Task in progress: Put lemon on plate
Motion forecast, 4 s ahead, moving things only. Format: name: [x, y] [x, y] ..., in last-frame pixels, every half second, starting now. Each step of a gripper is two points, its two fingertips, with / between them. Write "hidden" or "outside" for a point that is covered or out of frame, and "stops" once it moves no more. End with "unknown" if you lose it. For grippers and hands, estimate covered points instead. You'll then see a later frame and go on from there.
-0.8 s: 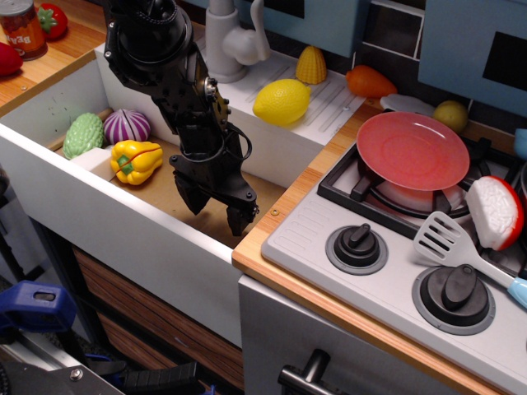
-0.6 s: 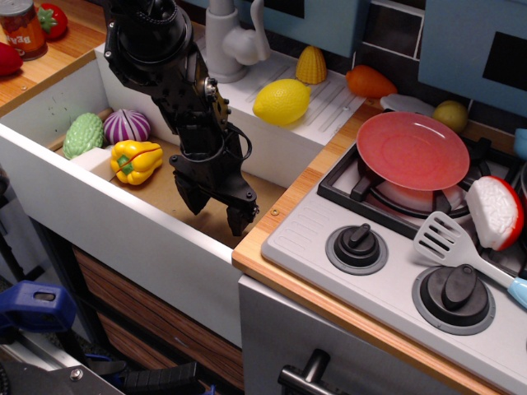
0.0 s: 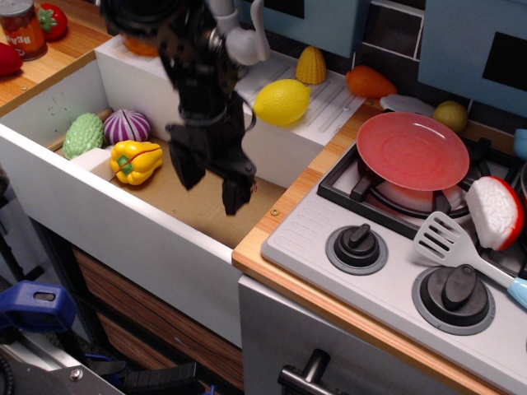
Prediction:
yellow lemon: [282, 101] [282, 101] [285, 101] [287, 101] [287, 97] [292, 93] [331, 83] [390, 111] [410, 131]
black robot gripper: [189, 188]/[231, 214] [208, 129]/[246, 163] [233, 107]/[266, 140] [258, 85]/[285, 117] [265, 85]/[291, 114] [271, 89]/[301, 116] [305, 79]/[347, 114] [360, 108]/[410, 144] [380, 122]/[433, 158]

